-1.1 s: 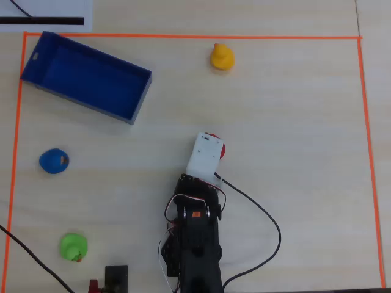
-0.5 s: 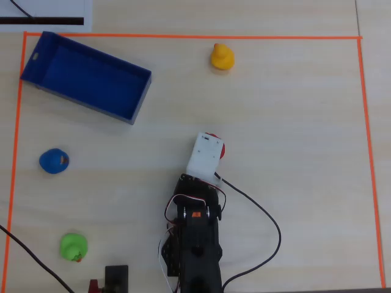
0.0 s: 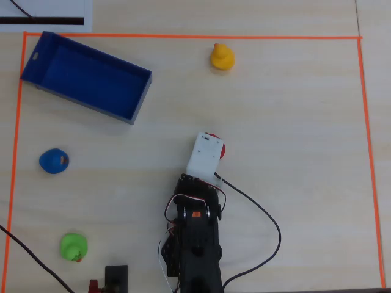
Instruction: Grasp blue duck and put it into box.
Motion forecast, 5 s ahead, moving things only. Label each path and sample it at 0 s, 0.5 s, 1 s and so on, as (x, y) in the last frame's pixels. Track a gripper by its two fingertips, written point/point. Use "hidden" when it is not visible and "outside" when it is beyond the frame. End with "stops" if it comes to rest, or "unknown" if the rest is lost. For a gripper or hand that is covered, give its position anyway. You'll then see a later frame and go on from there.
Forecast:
gripper: (194, 181)/(194, 181) (194, 181)/(194, 181) (194, 181)/(194, 181) (194, 182)/(193, 182) (134, 161)/(102, 158) (67, 178)/(35, 183) (66, 159)/(32, 163) (74, 160)/(43, 163) (75, 134)/(68, 133) (111, 70)/(105, 67) (122, 78)/(88, 60)

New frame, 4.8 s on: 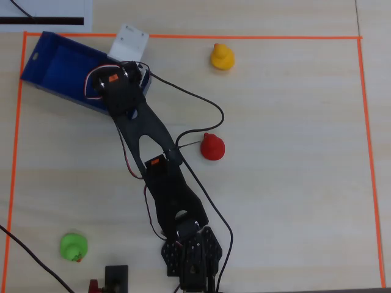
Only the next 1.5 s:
gripper: (118, 86)/(94, 74) (152, 76)/(146, 74) (189, 145)/(189, 145) (192, 181)/(190, 181)

